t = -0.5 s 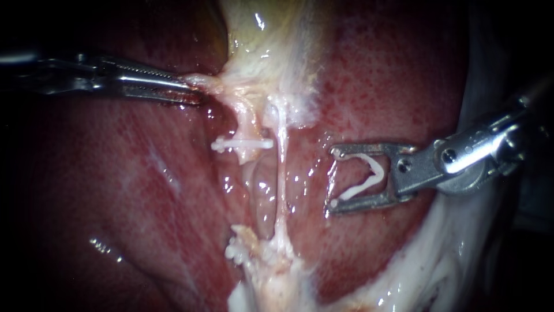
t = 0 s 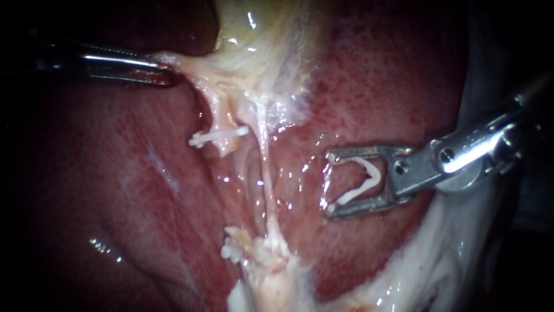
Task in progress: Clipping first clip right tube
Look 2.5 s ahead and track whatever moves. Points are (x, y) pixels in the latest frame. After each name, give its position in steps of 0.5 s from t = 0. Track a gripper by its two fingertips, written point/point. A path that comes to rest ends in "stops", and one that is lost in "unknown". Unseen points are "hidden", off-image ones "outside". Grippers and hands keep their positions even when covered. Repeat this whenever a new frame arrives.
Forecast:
open white surgical clip: (357, 182) (323, 197) (304, 200) (287, 210) (277, 222) (277, 228)
right gripper: (329, 155)/(326, 213) (299, 173)/(294, 228) (280, 180)/(274, 231) (264, 192)/(256, 239) (248, 208)/(246, 251) (246, 217)/(245, 259)

